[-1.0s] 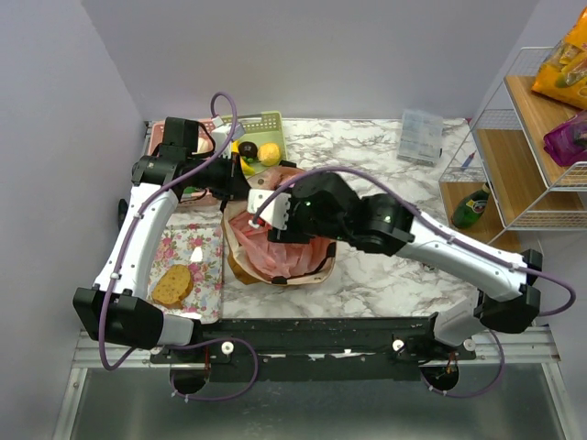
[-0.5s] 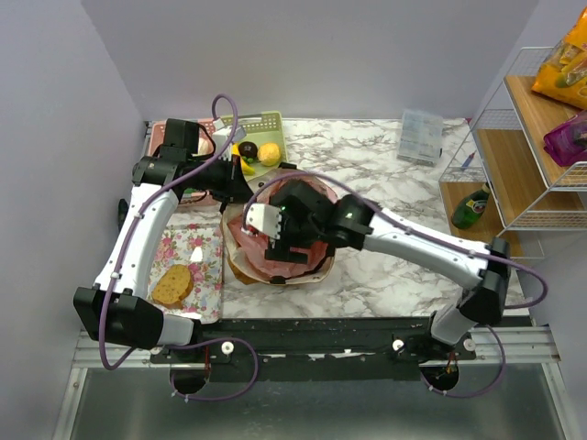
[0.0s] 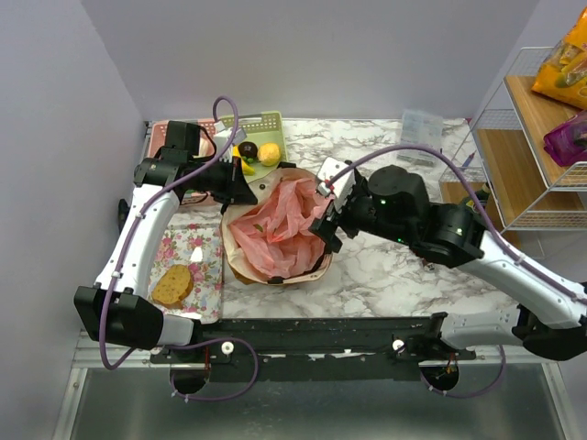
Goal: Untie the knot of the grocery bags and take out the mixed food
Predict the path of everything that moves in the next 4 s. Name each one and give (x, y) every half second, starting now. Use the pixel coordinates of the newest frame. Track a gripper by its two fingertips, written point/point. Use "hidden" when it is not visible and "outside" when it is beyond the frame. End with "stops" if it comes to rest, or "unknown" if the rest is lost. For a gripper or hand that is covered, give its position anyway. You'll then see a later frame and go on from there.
brown tote bag: (278, 228) (277, 228) (277, 230) (303, 221) (347, 207) (340, 196) (329, 179) stops
pink plastic grocery bag: (280, 230) (279, 232) (282, 231) (306, 215) (343, 188) (341, 172) (332, 164) stops
robot's left gripper: (256, 199)/(257, 200) (256, 202)/(257, 202) (256, 207)/(256, 208) (263, 211)/(263, 211) (325, 186)/(325, 187) (318, 170)/(318, 170) (285, 146)/(308, 162) (221, 131)/(250, 145) (187, 202)/(220, 210)
robot's right gripper: (310, 225)/(330, 189) (313, 230)/(337, 205) (334, 227)/(360, 200) (330, 243)/(330, 242) (375, 159)/(376, 158) (372, 145)/(373, 145) (356, 139)/(385, 123) (367, 149)/(399, 130) (362, 204)/(389, 190)

